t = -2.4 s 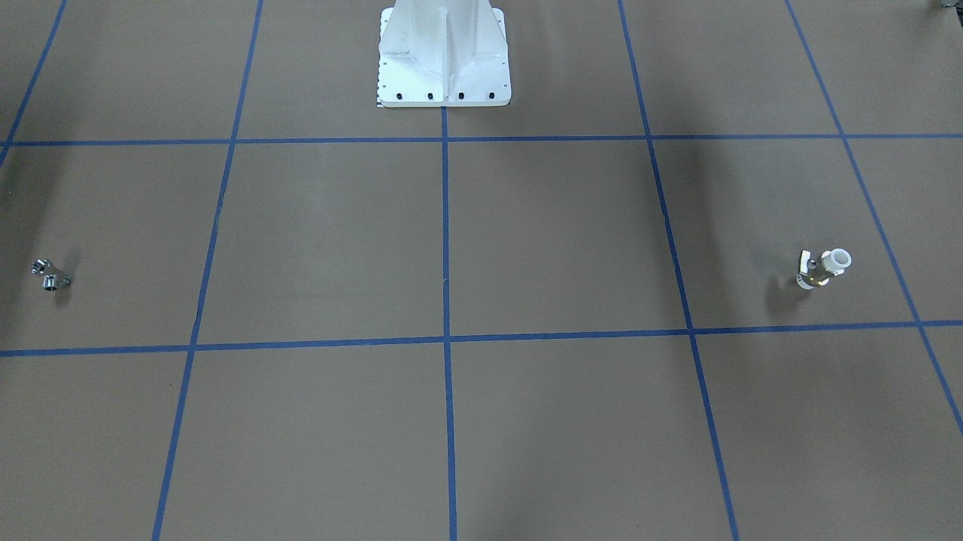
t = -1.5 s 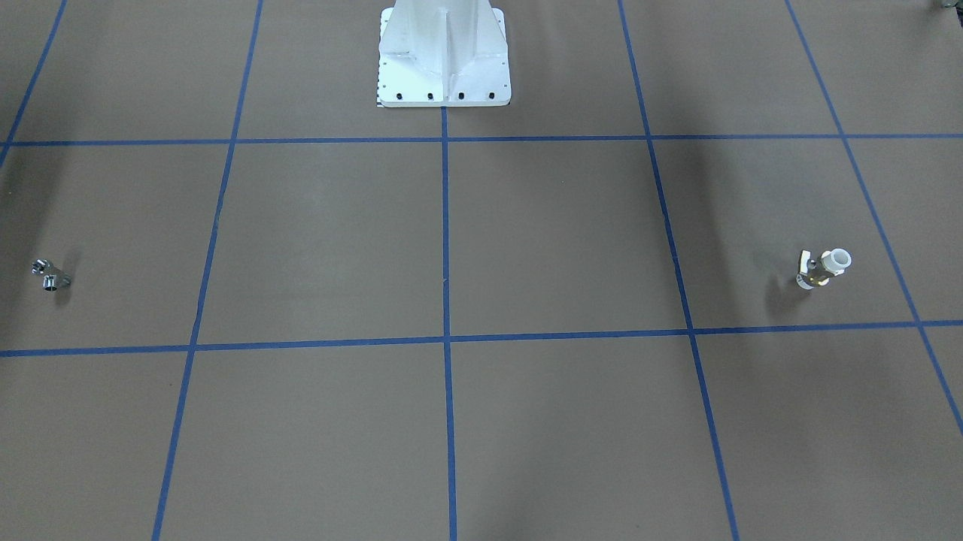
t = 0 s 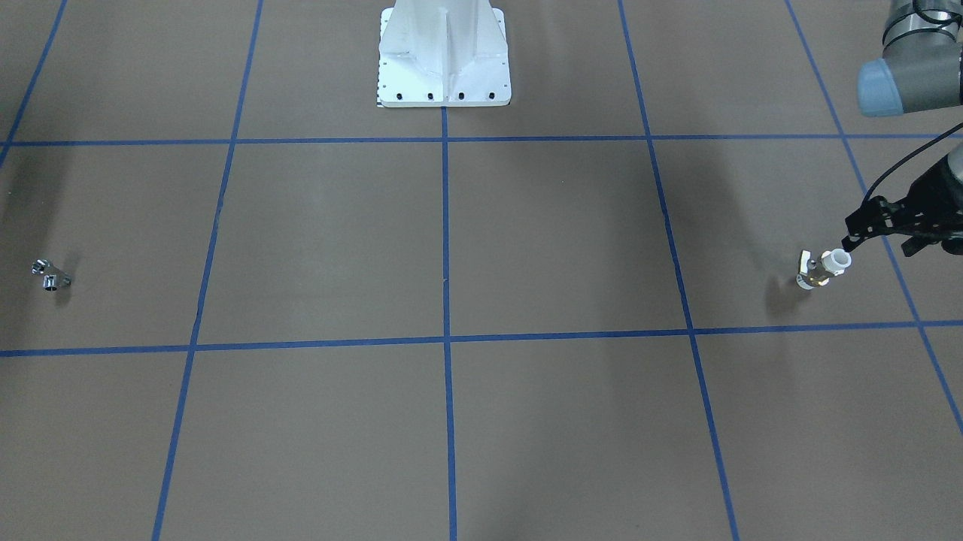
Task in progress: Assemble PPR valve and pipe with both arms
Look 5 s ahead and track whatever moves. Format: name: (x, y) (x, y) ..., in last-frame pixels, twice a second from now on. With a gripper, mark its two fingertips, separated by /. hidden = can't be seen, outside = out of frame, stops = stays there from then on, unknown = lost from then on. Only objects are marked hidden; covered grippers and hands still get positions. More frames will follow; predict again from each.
white PPR valve with brass body: (822, 269) (822, 269) (819, 268) (814, 267) (810, 266) (719, 271) (583, 278) hidden hidden hidden hidden
robot's left gripper: (903, 254)/(846, 249) (872, 260)/(818, 257) (864, 269)/(810, 265) (856, 271)/(812, 268) (841, 270)/(815, 268) (792, 271)/(762, 271) (626, 275)/(593, 277) (500, 289)/(470, 290) (473, 287)/(445, 286) (463, 277)/(435, 275) (462, 277)/(436, 275)

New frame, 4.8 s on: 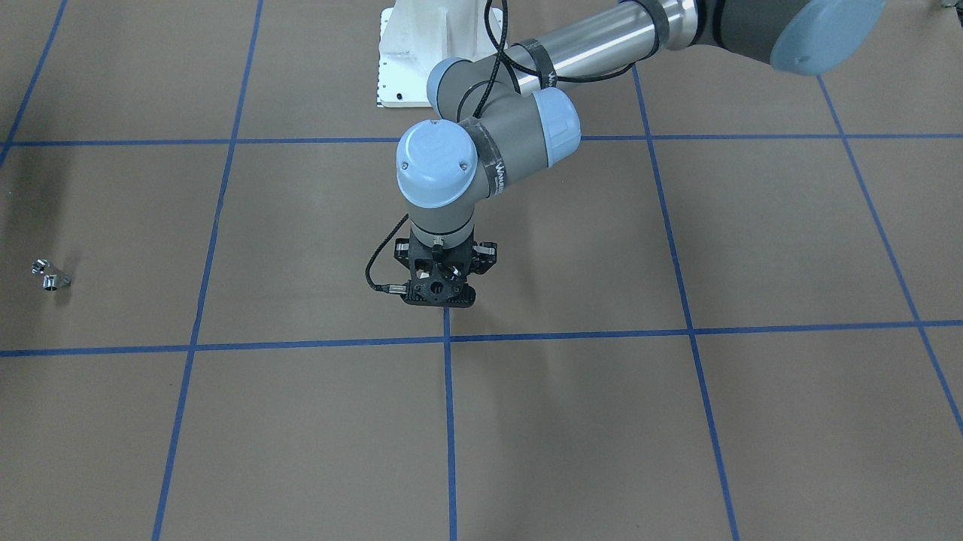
robot's left gripper: (462, 277)/(435, 275) (463, 278)/(436, 275) (469, 277)/(421, 272) (474, 279)/(418, 273) (534, 300)/(471, 295) (610, 307)/(546, 300) (620, 308)/(556, 300) stops
robot's right gripper: outside outside outside outside outside outside (54, 270)/outside (75, 268)/(14, 276) (78, 268)/(23, 279) (76, 271)/(32, 281) (68, 274)/(46, 279)

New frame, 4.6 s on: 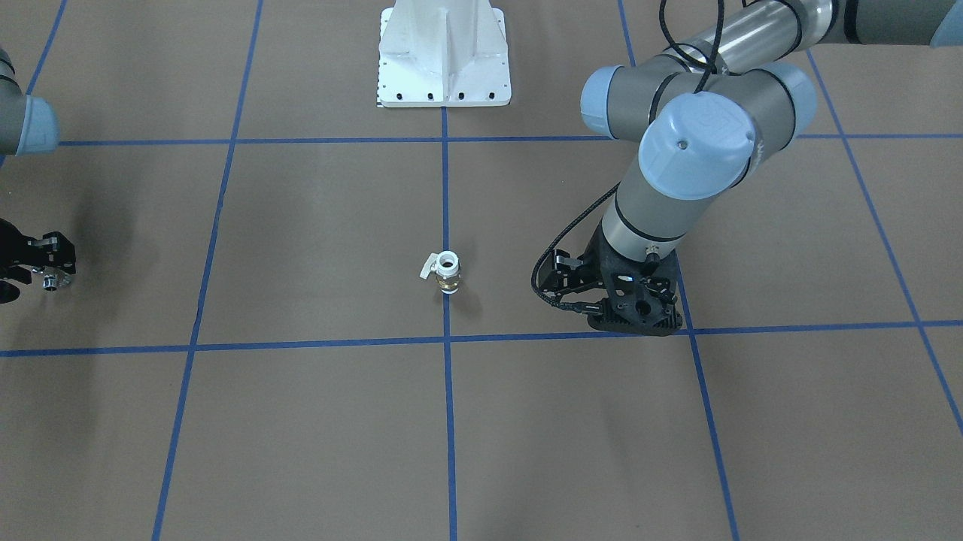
small chrome pipe fitting: (50, 275) (50, 275) (64, 284) (102, 308) hidden hidden (462, 247) (458, 251) (454, 255) stops
robot's left gripper: (620, 307)/(556, 300) (620, 307)/(556, 300) (627, 309)/(563, 302) (745, 333)/(678, 317) (865, 335)/(797, 312) (871, 337)/(804, 316) stops
robot's right gripper: (76, 271)/(33, 281) (68, 274)/(46, 279) (61, 278)/(43, 283) (122, 303)/(101, 307) (339, 275)/(319, 277) (462, 249)/(443, 250) (468, 246)/(450, 247) (463, 255)/(445, 256) stops

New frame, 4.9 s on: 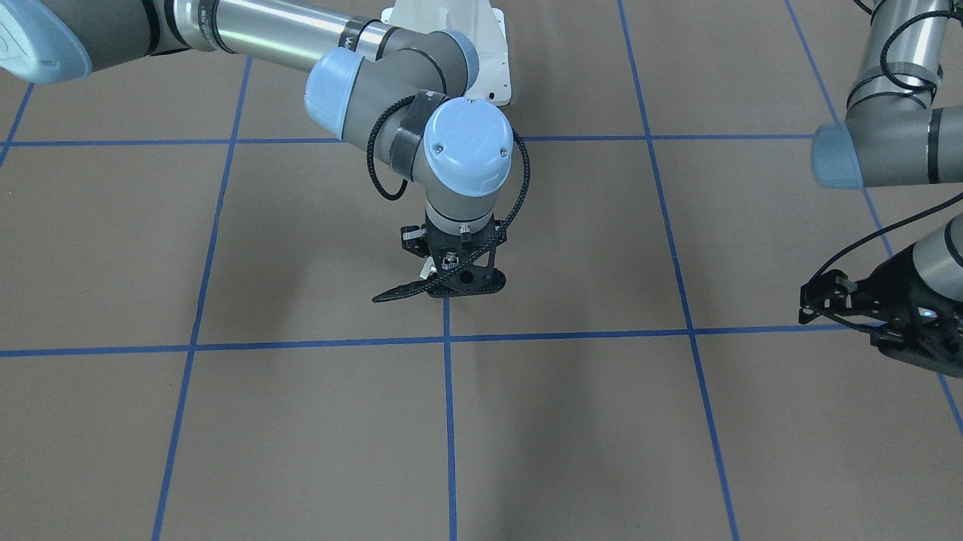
robot's left gripper: (869, 340)/(803, 319) (870, 340)/(803, 319) (869, 340)/(803, 320) (870, 341)/(803, 320) (869, 341)/(802, 320) (870, 341)/(803, 320) (869, 341)/(803, 320) (870, 341)/(803, 320) (870, 341)/(803, 320) (870, 341)/(804, 321) (915, 334)/(847, 311)
robot's right gripper: (462, 261)/(444, 262) (463, 258)/(446, 260) (462, 258)/(445, 259) (461, 257)/(443, 258) (458, 256)/(440, 257) (456, 256)/(439, 258) (457, 256)/(439, 258) (457, 256)/(440, 258) (473, 253)/(425, 257) (477, 253)/(418, 258) (330, 264)/(257, 270)

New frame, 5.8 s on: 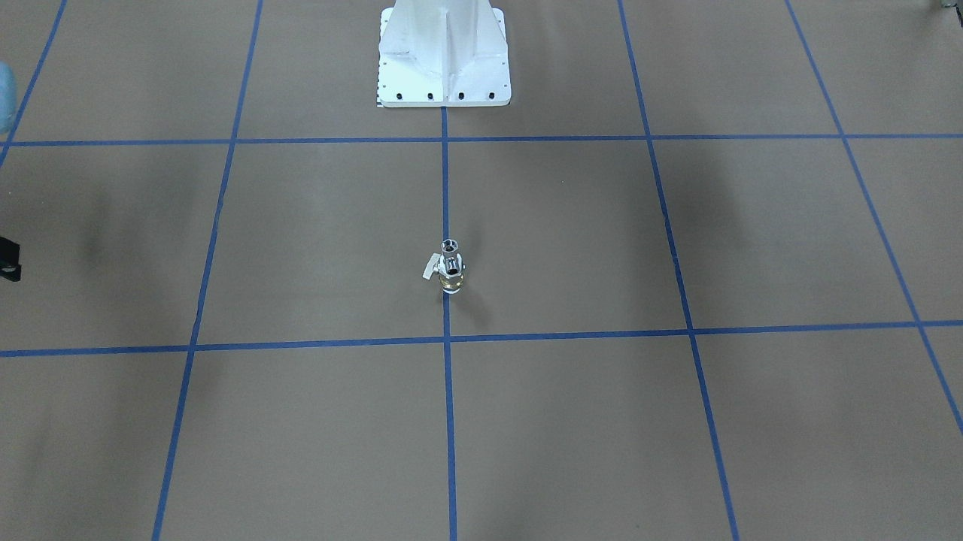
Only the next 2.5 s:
robot's right gripper: (16, 276)/outside outside outside outside outside outside

